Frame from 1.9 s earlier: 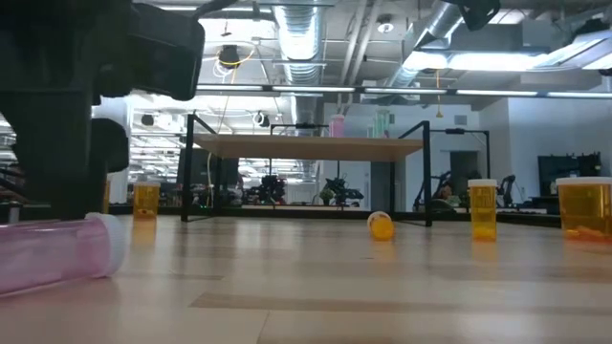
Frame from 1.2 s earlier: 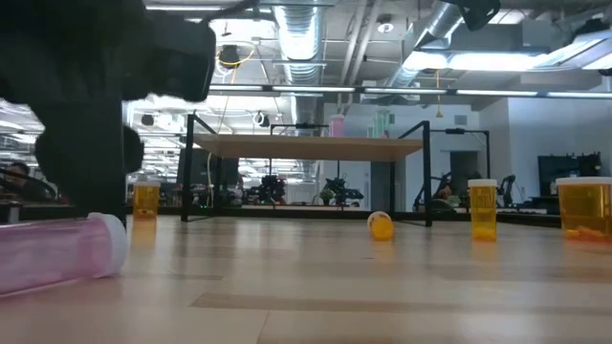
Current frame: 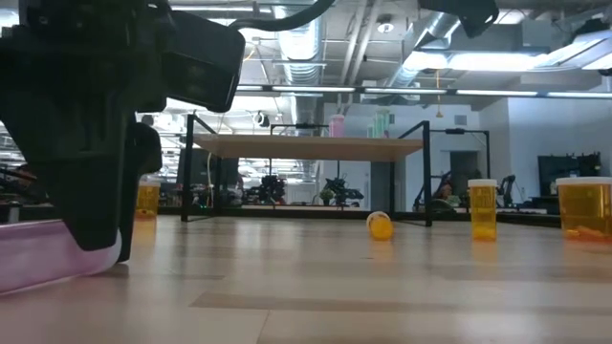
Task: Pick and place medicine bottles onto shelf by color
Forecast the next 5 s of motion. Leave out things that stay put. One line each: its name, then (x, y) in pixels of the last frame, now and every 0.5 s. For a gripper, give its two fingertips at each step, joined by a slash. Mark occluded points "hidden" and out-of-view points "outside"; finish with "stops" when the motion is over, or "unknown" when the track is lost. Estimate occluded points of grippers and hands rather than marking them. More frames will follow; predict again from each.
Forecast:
tall pink medicine bottle: (45, 254) (29, 250) (29, 250) (29, 250) (27, 249) (29, 249) (38, 243) (49, 233) (230, 61) (325, 16) (348, 66)
robot's left gripper: (106, 260)/(84, 247) (117, 251)/(103, 239) (121, 166)/(112, 131) (48, 194)/(33, 157) (26, 261)/outside (77, 255)/(44, 238) (86, 252)/(51, 243) (90, 244)/(72, 237) (275, 54)/(279, 42) outside (347, 64)/(352, 59)

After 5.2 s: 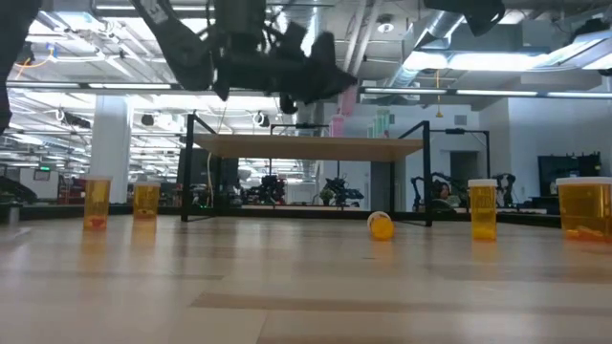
tall pink medicine bottle: (349, 93) (340, 114) (341, 114) (344, 116) (345, 117) (346, 118) (345, 119) stops
robot's left gripper: (349, 88)/(354, 84) (339, 107)/(346, 104) (341, 106)/(348, 103) (340, 109)/(350, 104) (340, 111)/(350, 106) (342, 112)/(353, 107) (340, 115)/(351, 111) (338, 118)/(349, 115) (339, 119)/(350, 118) (334, 118)/(346, 118) (318, 75)/(329, 74)

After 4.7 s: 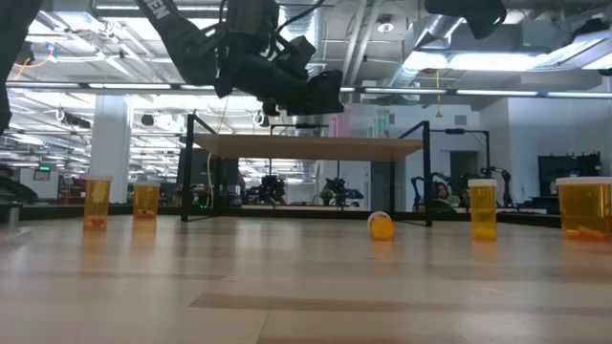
slim amber medicine bottle: (483, 210) (483, 210) (483, 210) (483, 210) (483, 210) (483, 210) (483, 210) (483, 210) (483, 210) (480, 210) (463, 185)
wide amber medicine bottle: (585, 209) (585, 209) (585, 209) (585, 209) (585, 209) (583, 209) (576, 209) (567, 209) (565, 209) (523, 208) (514, 208)
robot's left gripper: (330, 109)/(342, 109) (305, 30)/(315, 26) (259, 6)/outside (232, 1)/outside outside (232, 3)/outside (232, 3)/outside (232, 3)/outside (232, 2)/outside stops
robot's right gripper: outside/(430, 7) outside/(433, 16) (450, 56)/(447, 75) (478, 105)/(481, 120) (490, 171)/(493, 176) (504, 153)/(508, 160) (500, 216)/(511, 212) (507, 230)/(517, 228) (506, 199)/(510, 205) (472, 233)/(479, 233) (470, 228)/(472, 228)

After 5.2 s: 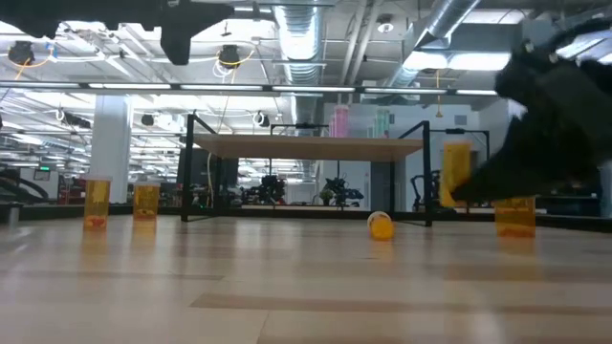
slim amber medicine bottle: (455, 172) (377, 44) (347, 33) (343, 26) (338, 20) (335, 11) stops
robot's left gripper: (235, 11)/outside (297, 12)/outside (344, 32)/outside (347, 16)/outside (347, 11)/outside (348, 6)/outside outside (348, 6)/outside (348, 4)/outside outside outside
robot's right gripper: (449, 196)/(451, 199) (368, 65)/(371, 75) (339, 52)/(342, 64) (333, 45)/(336, 58) (329, 37)/(331, 51) (326, 25)/(328, 39) (326, 25)/(328, 40) (327, 27)/(328, 41) (327, 27)/(328, 41) (327, 27)/(328, 41) (333, 17)/(335, 49)

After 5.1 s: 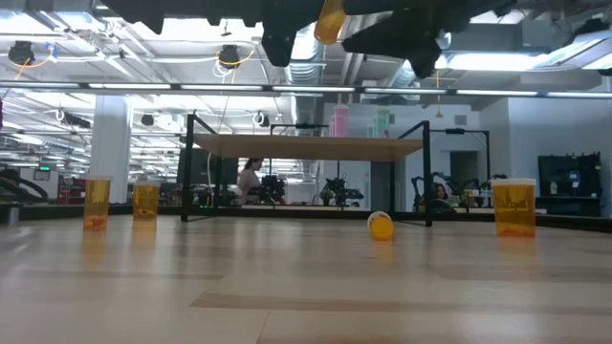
slim amber medicine bottle: (334, 11) (314, 41) (306, 74) (299, 106) (299, 116) (300, 120) (301, 123) (301, 124) (300, 129) stops
robot's left gripper: outside (314, 36)/(320, 29) (304, 84)/(312, 80) (295, 111)/(302, 108) (295, 116)/(302, 113) (300, 125)/(307, 123) (300, 126)/(308, 125) (301, 128)/(310, 126) (300, 128)/(312, 125) (293, 99)/(306, 96) (288, 26)/(297, 19)
robot's right gripper: (343, 15)/(344, 51) outside/(370, 28) (371, 3)/(368, 41) (372, 4)/(368, 41) (371, 3)/(367, 40) (370, 2)/(366, 39) (370, 3)/(366, 40) (370, 3)/(366, 39) (370, 3)/(366, 39) (370, 3)/(366, 40) (372, 11)/(370, 46)

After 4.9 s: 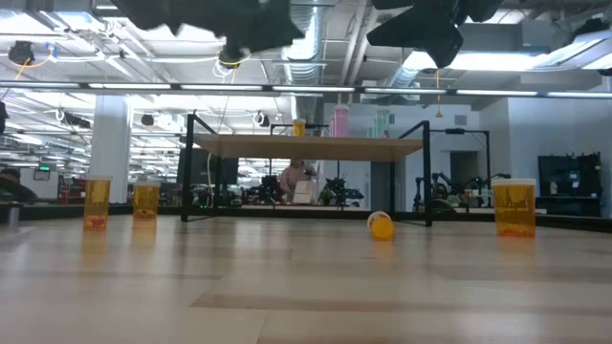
slim amber bottle with red pills: (97, 203) (97, 203) (97, 203) (97, 203) (97, 203) (96, 203) (95, 203) (176, 135) (266, 78) (299, 110) (302, 124)
robot's left gripper: (293, 42)/(304, 37) (247, 37)/(247, 23) (162, 127)/(155, 117) (108, 156)/(92, 148) (102, 181)/(84, 180) (110, 187)/(99, 186) (104, 187)/(97, 187) (179, 96)/(175, 89) (275, 65)/(275, 61) (299, 106)/(300, 103) (302, 116)/(304, 114)
robot's right gripper: (373, 8)/(369, 43) (373, 13)/(372, 48) (370, 17)/(370, 52) (370, 19)/(370, 53) (371, 23)/(371, 55) (371, 23)/(371, 55) (371, 22)/(371, 55) stops

